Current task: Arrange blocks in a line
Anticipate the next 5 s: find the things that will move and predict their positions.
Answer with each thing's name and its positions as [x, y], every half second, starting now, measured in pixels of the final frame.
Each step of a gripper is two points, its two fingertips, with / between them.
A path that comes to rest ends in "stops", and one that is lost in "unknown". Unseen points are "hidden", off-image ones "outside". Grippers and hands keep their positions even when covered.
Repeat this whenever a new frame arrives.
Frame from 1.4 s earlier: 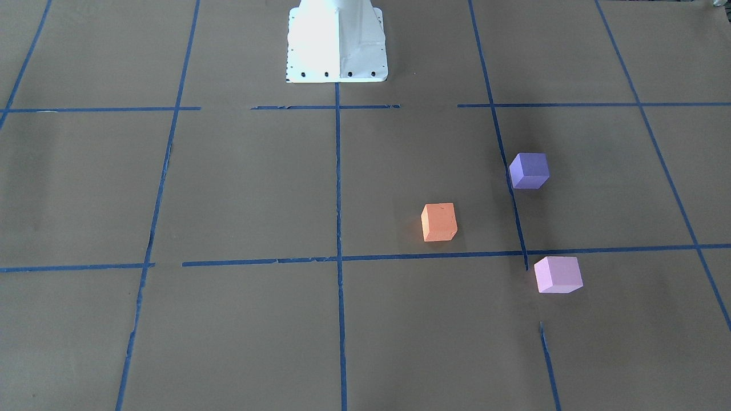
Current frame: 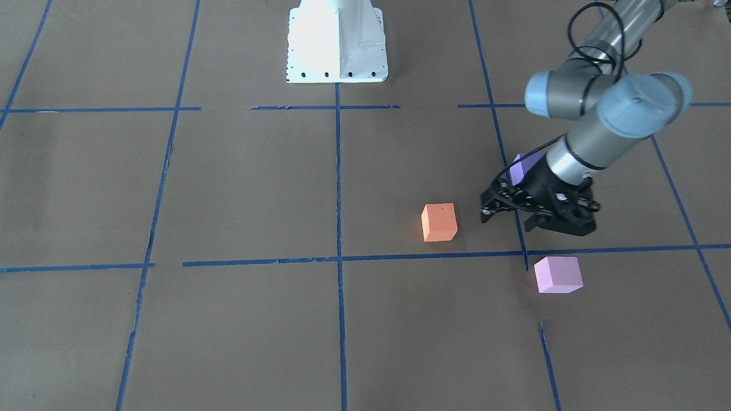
orange block: [439, 221] [438, 221] [437, 221] [461, 221] [507, 221] [548, 220] stops
black robot gripper: [528, 227]/[555, 226] [484, 226]/[513, 225] [440, 225]/[471, 224] [446, 224]/[478, 224] [493, 223]/[525, 223] [536, 223]/[568, 223] [540, 223]/[574, 224] [676, 227]/[705, 227] outside outside outside

